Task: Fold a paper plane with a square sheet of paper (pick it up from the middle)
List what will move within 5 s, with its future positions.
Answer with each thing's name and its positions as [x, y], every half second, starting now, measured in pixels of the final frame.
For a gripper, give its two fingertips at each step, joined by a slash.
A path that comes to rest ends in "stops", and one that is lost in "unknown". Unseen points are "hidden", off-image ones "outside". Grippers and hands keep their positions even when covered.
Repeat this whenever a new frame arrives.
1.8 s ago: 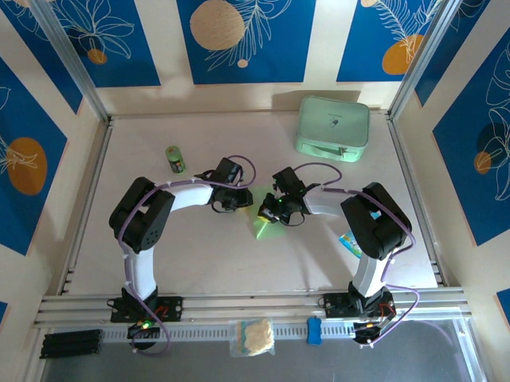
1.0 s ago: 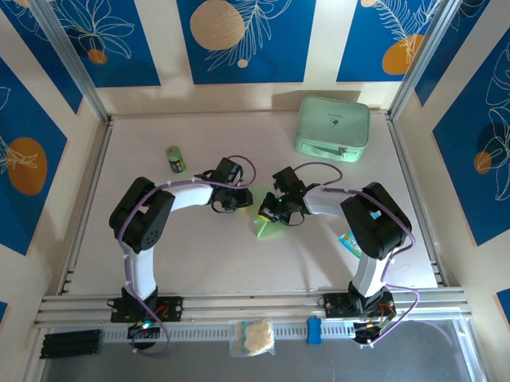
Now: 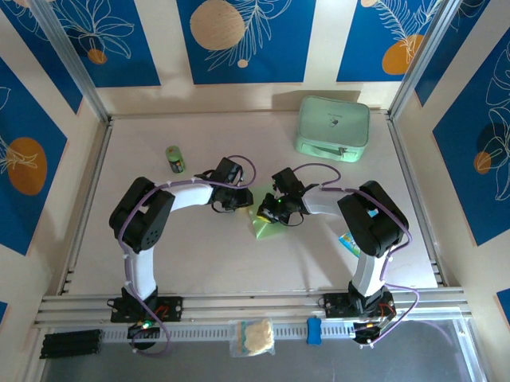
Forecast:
robot's left gripper: [247, 204]/[251, 203] [232, 185]/[238, 183] [241, 197]/[245, 196] [253, 211]/[254, 211] [253, 216]/[254, 216] [253, 216]/[253, 216] [252, 215]/[252, 215] [252, 214]/[252, 214] [253, 222]/[255, 222] [253, 227]/[254, 226] [251, 230]/[253, 229]

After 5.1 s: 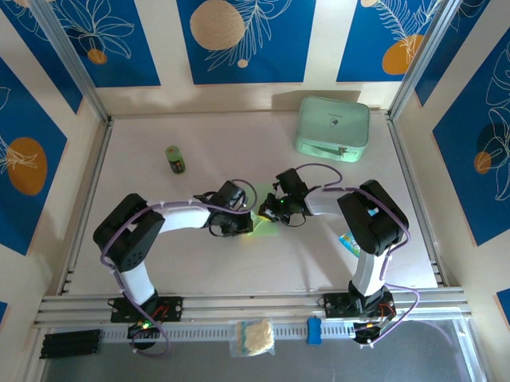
robot's right gripper: [262, 216]/[262, 216] [262, 216]/[262, 216] [262, 216]/[262, 216] [263, 216]/[263, 216] [261, 223]/[261, 223] [259, 222]/[259, 222] [259, 222]/[259, 222] [258, 220]/[259, 220] [256, 221]/[256, 221] [269, 203]/[269, 203] [277, 193]/[277, 193]

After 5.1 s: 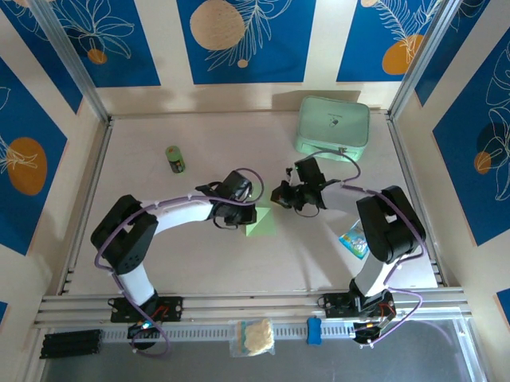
robot's right gripper: [272, 200]/[272, 200] [264, 213]/[264, 213] [263, 212]/[263, 212] [262, 214]/[262, 214] [264, 213]/[264, 213] [269, 209]/[275, 213] [269, 211]/[276, 217] [266, 212]/[271, 216] [266, 205]/[272, 209] [264, 210]/[267, 213] [262, 209]/[266, 212]

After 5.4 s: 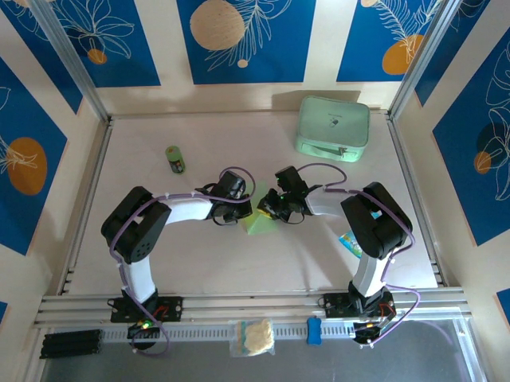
light green paper sheet: [258, 208] [258, 208] [258, 191] [257, 183] [254, 181] [252, 179] [232, 173] [234, 197] [238, 203] [243, 206] [248, 209]
robot's left gripper: [248, 212]/[249, 212] [246, 211]/[248, 211] [229, 194]/[242, 185] [244, 195]/[255, 185] [252, 191]/[257, 187] [251, 189]/[252, 189] [226, 181]/[226, 181] [227, 205]/[232, 207] [229, 202]/[246, 200] [192, 202]/[215, 191] [190, 206]/[213, 194]
robot's right gripper: [260, 209]/[263, 212] [260, 210]/[260, 211] [261, 186]/[262, 186] [262, 179]/[262, 179] [262, 178]/[262, 178] [266, 179]/[271, 185] [290, 189]/[302, 198] [297, 190]/[309, 200] [286, 197]/[298, 206] [232, 203]/[242, 206] [237, 215]/[246, 217]

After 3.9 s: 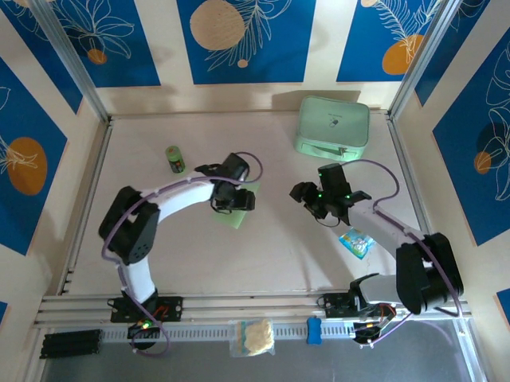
light green paper sheet: [237, 202] [242, 205] [247, 208] [253, 211] stops
robot's left gripper: [232, 206]/[249, 206] [196, 200]/[218, 190] [189, 206]/[212, 194] [200, 211]/[221, 199] [217, 217]/[234, 206] [229, 225]/[240, 219] [234, 229]/[244, 225] [239, 226]/[246, 222] [243, 217]/[250, 215] [242, 216]/[247, 214] [245, 210]/[246, 210]
robot's right gripper: [294, 195]/[306, 205] [238, 203]/[248, 207] [234, 213]/[243, 215] [253, 211]/[263, 211] [253, 209]/[262, 213] [257, 215]/[265, 219] [257, 215]/[265, 219] [258, 215]/[265, 219] [258, 215]/[265, 219] [258, 216]/[264, 219] [259, 212]/[267, 213]

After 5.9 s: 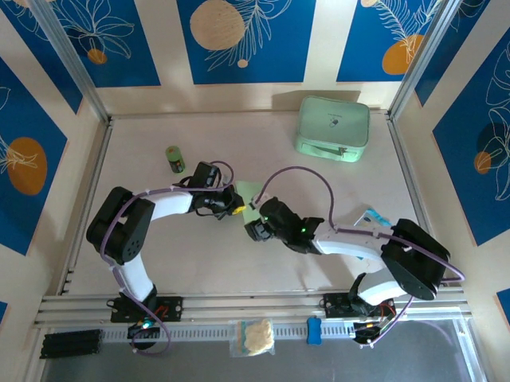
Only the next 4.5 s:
robot's left gripper: [244, 207]/[245, 207] [244, 208]/[244, 207] [243, 209]/[244, 208] [225, 204]/[235, 196] [234, 202]/[242, 197] [237, 206]/[244, 202] [223, 204]/[235, 197] [233, 221]/[243, 211] [240, 217]/[241, 216] [242, 213]/[242, 213]
robot's right gripper: [252, 223]/[267, 212] [249, 227]/[262, 215] [251, 222]/[254, 219] [251, 224]/[251, 224] [247, 229]/[247, 229] [246, 229]/[246, 229] [246, 228]/[246, 228] [245, 229]/[246, 229] [242, 226]/[252, 219] [252, 237]/[264, 223]

